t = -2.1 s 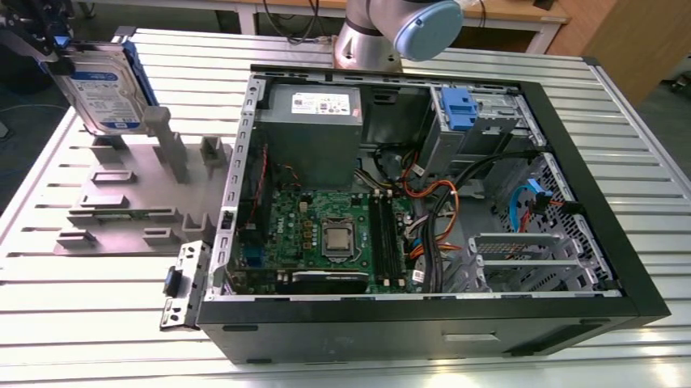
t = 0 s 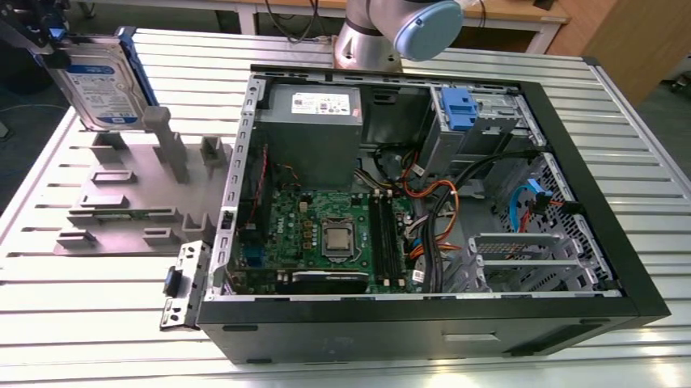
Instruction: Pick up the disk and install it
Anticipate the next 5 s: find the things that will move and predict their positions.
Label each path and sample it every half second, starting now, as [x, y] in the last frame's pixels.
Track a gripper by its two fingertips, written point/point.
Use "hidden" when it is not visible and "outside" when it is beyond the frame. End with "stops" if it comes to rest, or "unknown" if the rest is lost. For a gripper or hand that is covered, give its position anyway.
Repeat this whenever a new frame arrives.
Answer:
gripper: [72, 55]/[64, 68] [72, 54]/[64, 67] [72, 54]/[64, 67] [73, 53]/[65, 66] [73, 52]/[65, 65] [72, 51]/[64, 63] [71, 49]/[62, 61] [70, 47]/[61, 60] [69, 45]/[60, 58] stops

